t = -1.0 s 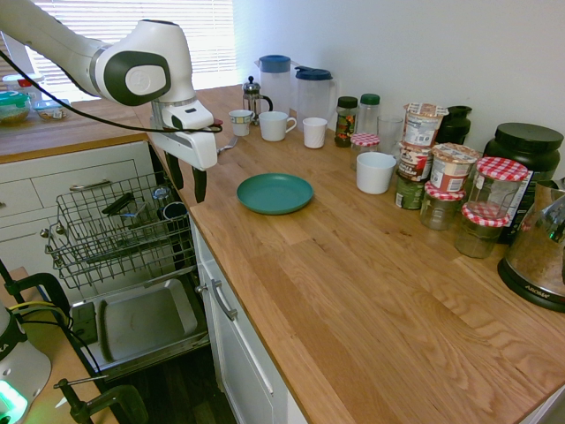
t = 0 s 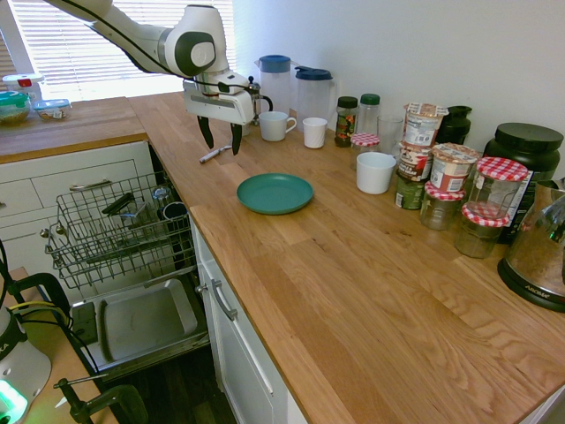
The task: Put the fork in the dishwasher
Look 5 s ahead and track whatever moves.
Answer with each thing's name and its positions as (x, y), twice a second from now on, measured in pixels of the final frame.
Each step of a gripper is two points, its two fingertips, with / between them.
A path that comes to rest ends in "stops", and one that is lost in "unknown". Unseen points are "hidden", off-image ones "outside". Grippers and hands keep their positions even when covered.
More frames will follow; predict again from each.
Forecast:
silver fork: (219, 150) (219, 150) (219, 150) (219, 150) (220, 151) (223, 152) (233, 149) (218, 137) (188, 144) (160, 155) (119, 171)
gripper: (235, 155)/(213, 149) (234, 149)/(212, 144) (226, 153)/(204, 149) (226, 154)/(205, 150) (226, 153)/(210, 150) (227, 154)/(218, 152) (232, 151)/(231, 151) (219, 137)/(218, 136) (186, 144)/(186, 143) (170, 146)/(169, 145) (120, 168)/(119, 167)

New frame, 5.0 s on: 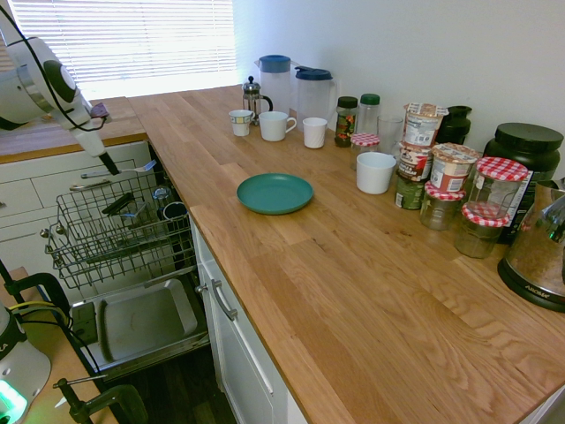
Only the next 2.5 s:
silver fork: (119, 171) (102, 198) (109, 222) (120, 233) (123, 239) (123, 244)
gripper: (120, 168)/(119, 167) (91, 199)/(91, 198) (110, 223)/(109, 223) (118, 232)/(117, 231) (119, 234)/(118, 233) (119, 231)/(117, 227)

